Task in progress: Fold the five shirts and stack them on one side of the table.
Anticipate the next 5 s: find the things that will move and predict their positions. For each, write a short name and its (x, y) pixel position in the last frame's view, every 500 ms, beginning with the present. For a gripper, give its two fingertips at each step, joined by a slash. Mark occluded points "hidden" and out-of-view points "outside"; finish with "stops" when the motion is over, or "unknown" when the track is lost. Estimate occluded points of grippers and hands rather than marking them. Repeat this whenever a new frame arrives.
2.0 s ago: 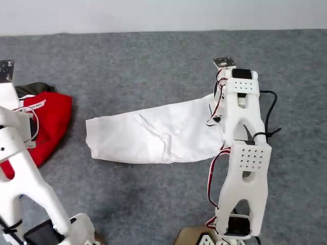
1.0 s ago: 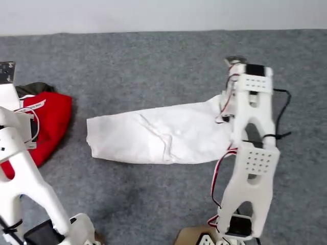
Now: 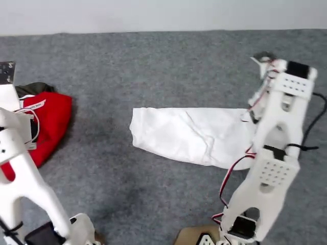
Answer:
white shirt: (212, 135) (194, 134) (177, 132) (172, 132) (171, 131) (171, 131) (172, 131) (172, 131) (172, 132) stops
left gripper: (12, 115)/(21, 115) (17, 125)/(27, 125) (22, 136)/(32, 135) (28, 144)/(37, 143) stops
right gripper: (257, 107)/(261, 107) (210, 107)/(214, 106) (163, 107)/(167, 105) (149, 114)/(152, 112) (145, 111)/(148, 109) (151, 109)/(154, 107) (157, 107)/(160, 105) (163, 105)/(167, 103) (160, 114)/(165, 111) (156, 123)/(163, 118) (153, 132)/(161, 126)

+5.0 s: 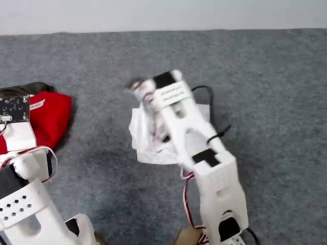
right gripper: (153, 132)/(161, 126) (138, 140)/(147, 133) (132, 130)/(139, 124) (130, 126)/(136, 121) (135, 128)/(140, 123) (132, 132)/(137, 128) (127, 136)/(132, 131) (125, 132)/(131, 128) (132, 132)/(137, 127) (137, 136)/(141, 132) (133, 139)/(138, 135)

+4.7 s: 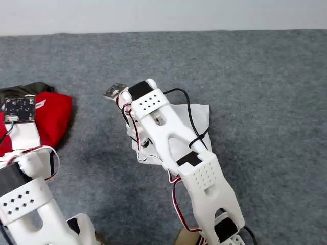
right gripper: (137, 136)/(141, 133) (131, 141)/(136, 137) (125, 146)/(130, 140) (118, 139)/(124, 134) (120, 136)/(126, 130) (143, 130)/(148, 126) (181, 123)/(186, 121) (200, 137)/(205, 137) (202, 147)/(207, 147) (192, 153)/(197, 152) (197, 121)/(201, 121)

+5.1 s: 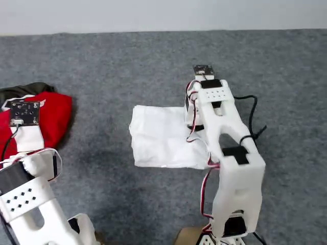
white shirt: (170, 137) (171, 136) (171, 136) (170, 135) (169, 134) (169, 134) (169, 134) (169, 134) (169, 134) (178, 132) (189, 130)
right gripper: (198, 114)/(202, 114) (202, 99)/(206, 99) (163, 102)/(167, 100) (145, 104)/(149, 102) (142, 93)/(146, 92) (151, 94)/(155, 93) (176, 110)/(183, 109) (183, 128)/(195, 128) (183, 134)/(198, 133) (196, 130)/(208, 129) (212, 124)/(220, 123)

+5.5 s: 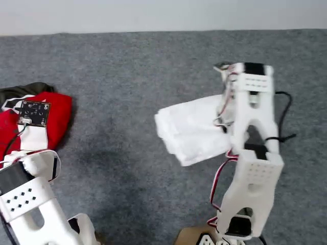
white shirt: (200, 128) (224, 124) (225, 123) (225, 123) (224, 124) stops
right gripper: (228, 117)/(232, 116) (250, 106)/(256, 104) (252, 95)/(263, 92) (234, 117)/(241, 115) (220, 138)/(226, 137) (233, 124)/(239, 123) (256, 123)/(262, 123) (263, 110)/(272, 110) (253, 110)/(267, 116) (245, 111)/(261, 127) (239, 115)/(254, 133)

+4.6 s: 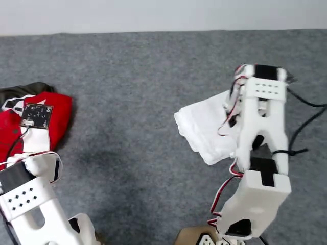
white shirt: (223, 125) (223, 125) (223, 125) (224, 123) (238, 124) (260, 127) (281, 136) (300, 148) (320, 161) (324, 163) (324, 163)
right gripper: (243, 111)/(260, 129) (238, 115)/(253, 134) (239, 120)/(248, 129) (243, 120)/(247, 125) (261, 121)/(264, 124) (287, 123)/(290, 126) outside outside outside outside outside

